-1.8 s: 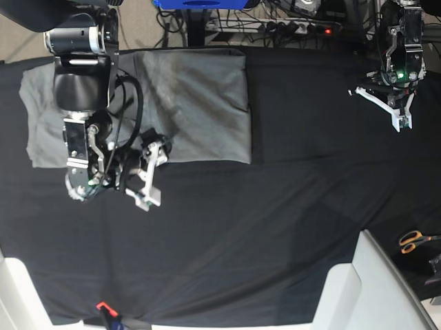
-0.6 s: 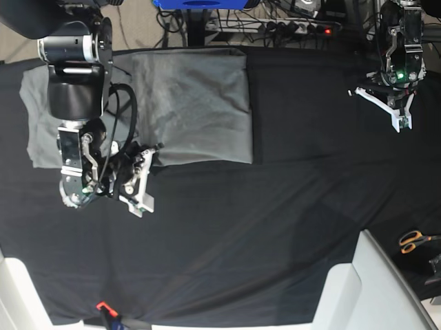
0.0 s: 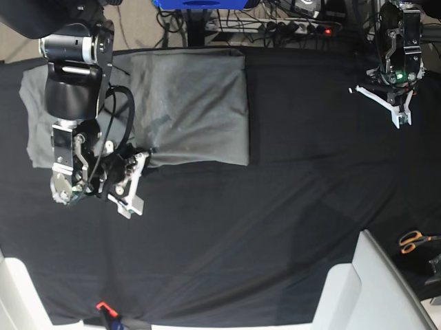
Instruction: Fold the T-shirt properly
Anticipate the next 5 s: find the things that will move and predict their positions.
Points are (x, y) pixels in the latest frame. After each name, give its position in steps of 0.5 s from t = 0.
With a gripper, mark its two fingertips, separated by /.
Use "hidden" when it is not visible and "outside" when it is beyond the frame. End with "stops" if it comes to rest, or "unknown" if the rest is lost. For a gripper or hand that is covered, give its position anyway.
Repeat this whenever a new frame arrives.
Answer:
robot's left gripper: (378, 94)/(378, 94) (378, 94)/(377, 94) (326, 118)/(326, 118) (293, 124)/(293, 124) (365, 102)/(365, 102) (390, 89)/(390, 89) (388, 89)/(387, 89) (387, 89)/(386, 89) (383, 87)/(382, 87) stops
robot's right gripper: (146, 164)/(145, 164) (146, 161)/(134, 165) (44, 156)/(31, 155) (8, 126)/outside (18, 143)/(4, 124) (33, 134)/(16, 118) (52, 123)/(34, 113) (58, 122)/(43, 115) (56, 120)/(55, 119) (43, 129)/(41, 129) (71, 139)/(68, 140)

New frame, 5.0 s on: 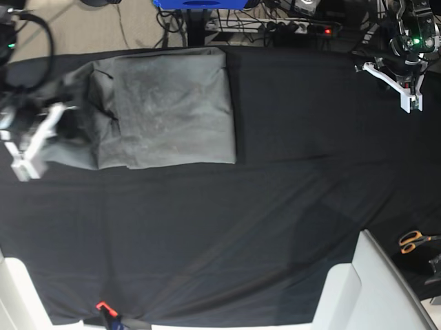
grey T-shirt: (143, 111) (163, 109) (168, 109) (172, 108) stops
robot's left gripper: (382, 86)/(382, 86) (382, 86)/(382, 86) (382, 86)/(382, 86) (380, 77)/(380, 77) stops
robot's right gripper: (71, 139)/(68, 140) (136, 126)/(134, 127) (178, 123)/(176, 124) (182, 121)/(180, 122) (206, 116)/(187, 124) (221, 133)/(212, 139) (131, 138)/(130, 138) (168, 124)/(167, 124) (187, 119)/(186, 119) (227, 104)/(227, 104) (241, 107)/(241, 108)

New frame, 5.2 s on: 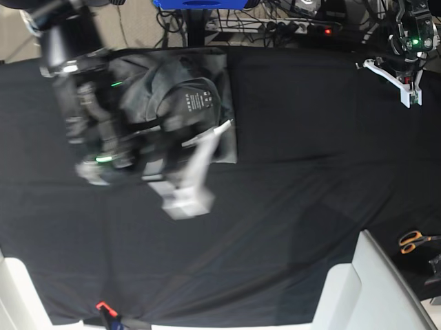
robot's left gripper: (381, 79)/(381, 79) (380, 83)/(380, 83) (381, 82)/(380, 82) (381, 82)/(381, 82) (381, 83)/(381, 83) (380, 83)/(380, 83) (369, 82)/(368, 82) (299, 110)/(299, 110) (281, 111)/(253, 101) (259, 110)/(228, 101) (226, 117)/(196, 109)
robot's right gripper: (224, 153)/(224, 153) (186, 121)/(185, 121) (195, 119)/(195, 119) (225, 108)/(225, 108) (237, 120)/(236, 120) (208, 136)/(207, 136) (190, 167)/(189, 167) (137, 159)/(136, 159) (99, 121)/(99, 121) (104, 103)/(104, 103) (78, 107)/(78, 107)

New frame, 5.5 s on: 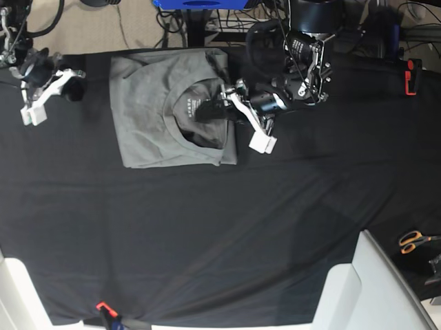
grey T-shirt: (173, 109) (189, 108) (212, 111) (207, 122) (201, 132) (195, 143) (194, 146) (195, 149) stops
robot's left gripper: (217, 118)/(200, 115) (217, 112)/(214, 111) (237, 134)/(235, 131) (232, 159)/(232, 155) (202, 175)/(202, 172) (190, 182)/(190, 179) (185, 184)/(185, 180) (193, 189)/(193, 185) (176, 271)/(173, 224) (243, 203)/(243, 203) (253, 169)/(253, 169)
robot's right gripper: (78, 102)/(77, 102) (63, 102)/(62, 102) (74, 102)/(74, 102) (81, 96)/(80, 96) (80, 94)/(79, 94) (79, 102)/(78, 102) (79, 105)/(79, 105) (79, 111)/(79, 111) (81, 109)/(81, 108) (94, 105)/(94, 105) (94, 103)/(94, 103)

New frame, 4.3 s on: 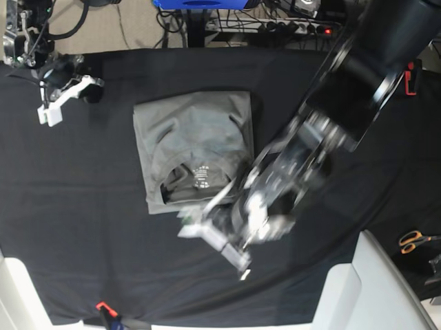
robot's left gripper: (221, 235)/(221, 234) (252, 172)/(252, 172) (238, 176)/(238, 176) (235, 188)/(235, 188) (233, 191)/(233, 191) (229, 188)/(229, 188) (230, 188)/(230, 188) (227, 199)/(227, 199) (227, 213)/(226, 213) (225, 190)/(225, 190) (282, 222)/(282, 222)
robot's right gripper: (96, 104)/(95, 104) (94, 104)/(94, 104) (94, 102)/(93, 102) (105, 96)/(104, 96) (192, 100)/(192, 101) (230, 121)/(229, 121) (235, 111)/(235, 111) (224, 110)/(223, 110) (147, 146)/(147, 146) (148, 126)/(148, 126) (171, 167)/(170, 167)

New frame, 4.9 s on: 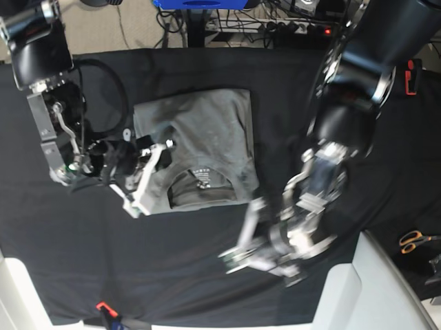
robot's left gripper: (246, 243)/(246, 243) (356, 137)/(356, 137) (381, 96)/(381, 96) (381, 92)/(381, 92) (379, 88)/(379, 88) (375, 85)/(375, 85) (373, 84)/(373, 84) (367, 75)/(367, 75) (337, 66)/(337, 66) (307, 3)/(307, 3) outside
robot's right gripper: (167, 164)/(167, 165) (176, 169)/(175, 169) (179, 166)/(178, 166) (173, 191)/(172, 191) (183, 193)/(182, 193) (202, 195)/(202, 195) (197, 206)/(197, 206) (179, 227)/(179, 227) (117, 186)/(117, 186) (95, 76)/(95, 76) outside

